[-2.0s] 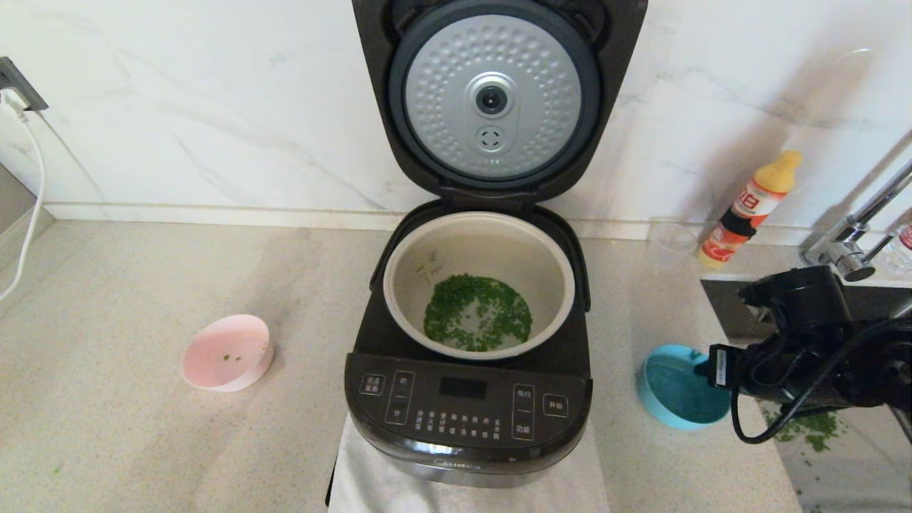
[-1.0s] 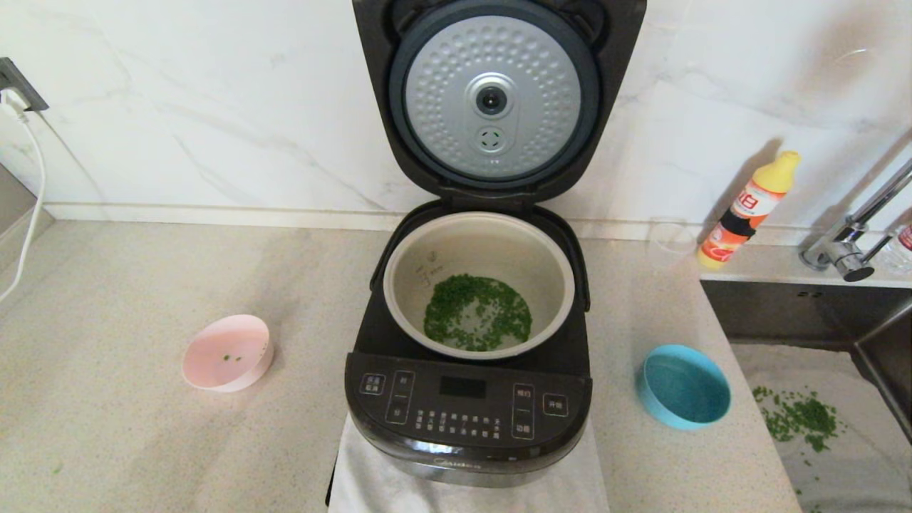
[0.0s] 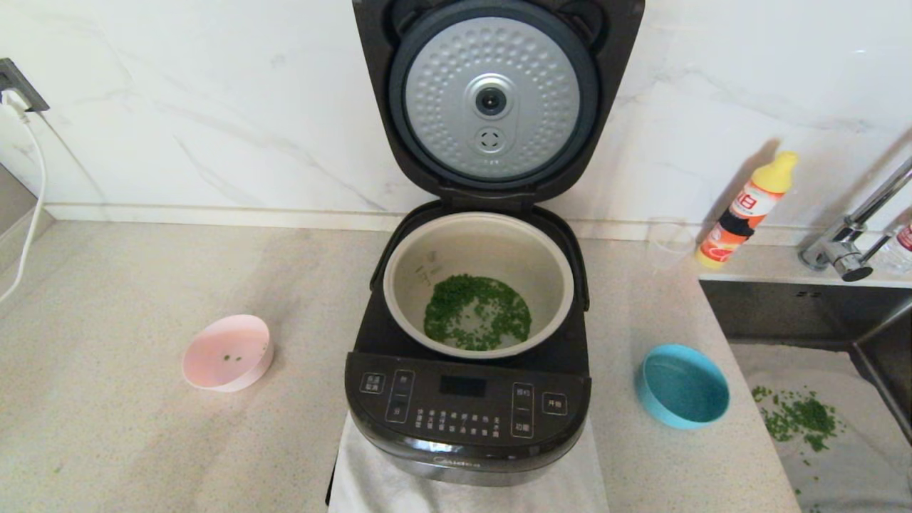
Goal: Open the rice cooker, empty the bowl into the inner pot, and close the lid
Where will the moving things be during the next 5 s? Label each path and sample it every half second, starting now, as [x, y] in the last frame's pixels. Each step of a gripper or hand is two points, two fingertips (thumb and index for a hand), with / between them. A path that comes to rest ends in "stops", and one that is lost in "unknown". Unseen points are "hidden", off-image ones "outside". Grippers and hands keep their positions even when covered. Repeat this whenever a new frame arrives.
left gripper: outside outside outside outside outside outside outside [286, 65]/[281, 72] [316, 76]/[313, 83] [348, 83]/[344, 88] [374, 80]/[369, 86]

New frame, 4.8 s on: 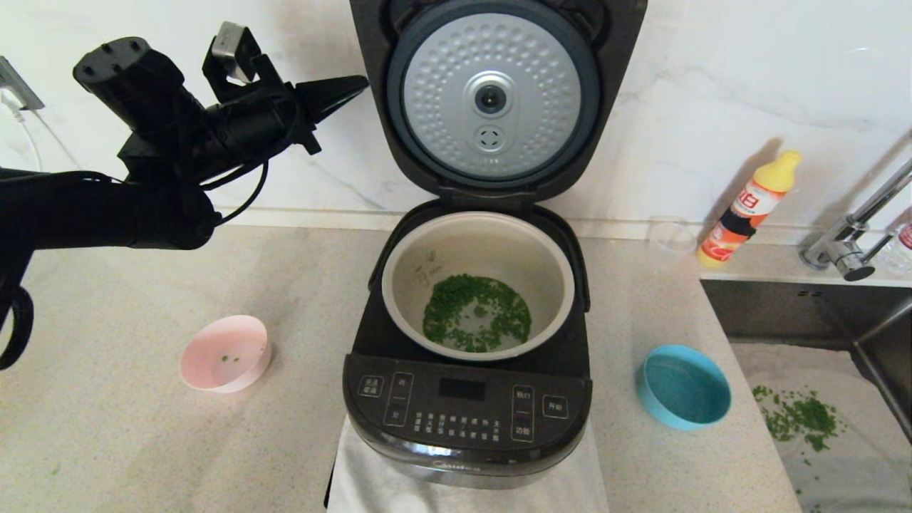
left gripper: [368, 80]/[363, 86] [382, 81]/[378, 87] [383, 79]/[379, 84] [383, 76]/[379, 82] [383, 79]/[379, 85] [381, 85]/[377, 91] [350, 54]/[346, 60] [349, 60]/[345, 66] [369, 87]/[365, 93] [388, 101]/[384, 106] [382, 90]/[377, 96]

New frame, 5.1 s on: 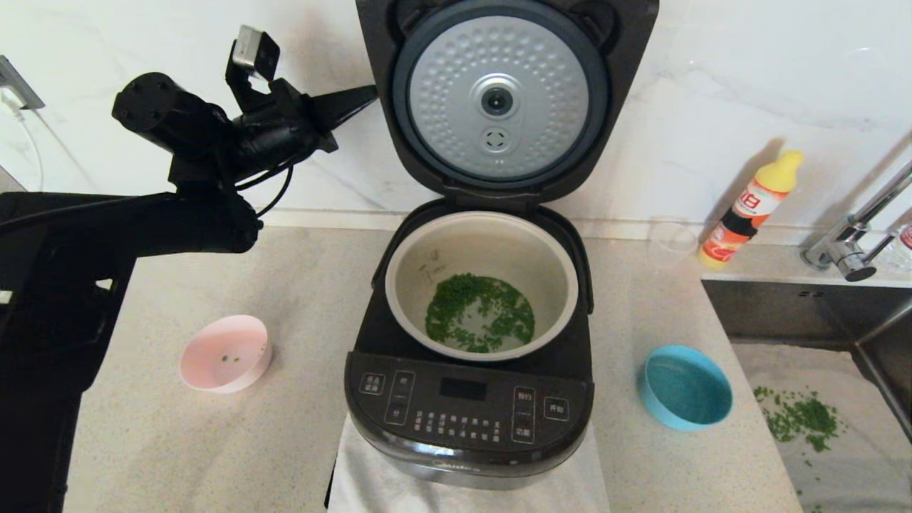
left gripper: [380, 88]/[376, 94] [325, 22]/[320, 30] [246, 1]/[242, 2] outside outside outside outside outside outside outside outside

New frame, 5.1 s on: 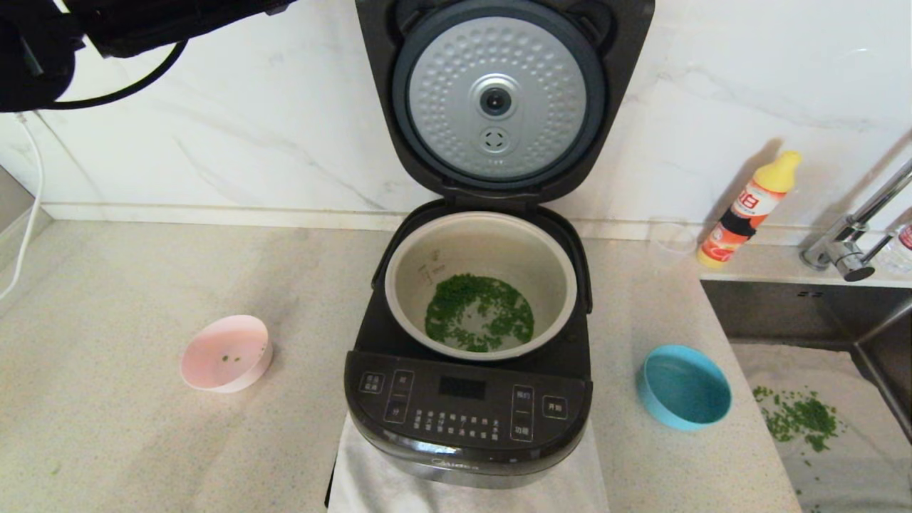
rice cooker lid: [500, 86] [500, 84] [500, 85] [500, 85] [501, 87] [502, 89] [502, 92] [502, 97] [500, 101] [497, 107] [494, 127]
left gripper: outside outside outside outside outside outside outside [421, 4]/[418, 5] [410, 17]/[407, 21] [398, 30]/[395, 37] [388, 61]/[385, 68]

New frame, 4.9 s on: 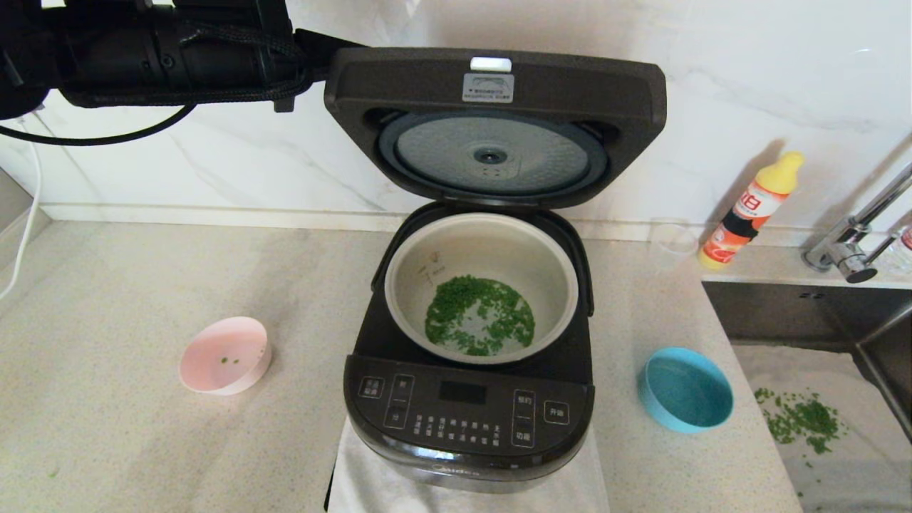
rice cooker lid: [494, 121] [489, 167] [482, 231] [478, 264] [476, 275] [475, 286] stops
left gripper: [388, 51]/[385, 58] [389, 121]/[386, 127] [390, 197]/[387, 203] [393, 247]/[391, 253] [399, 279]/[396, 285] [404, 311]/[401, 317] [401, 309]/[398, 315] [326, 222]/[323, 228] [179, 65]/[176, 73] outside outside
human hand: outside outside outside outside outside outside outside outside [184, 392]/[228, 356] [160, 382]/[189, 347] outside

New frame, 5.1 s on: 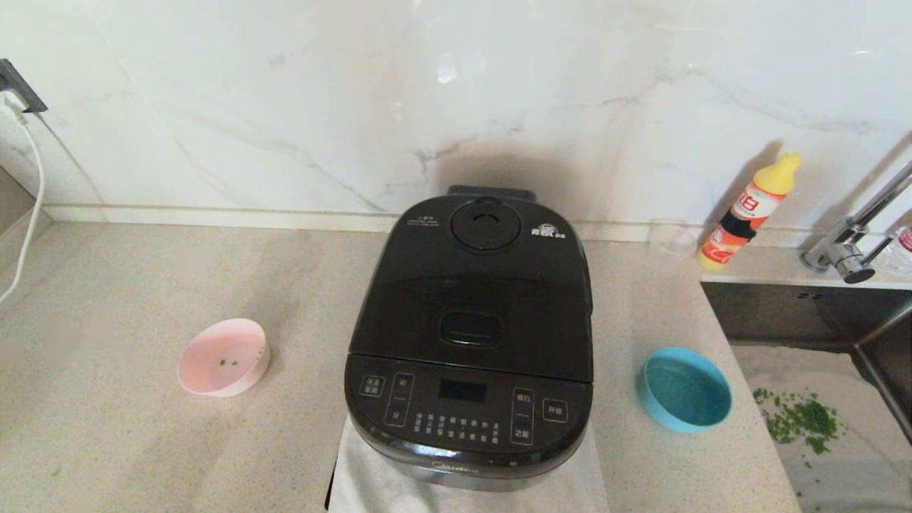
right gripper: outside outside outside outside outside outside outside outside [795, 281]/[797, 288] [688, 283]/[690, 289] [653, 282]/[654, 288]

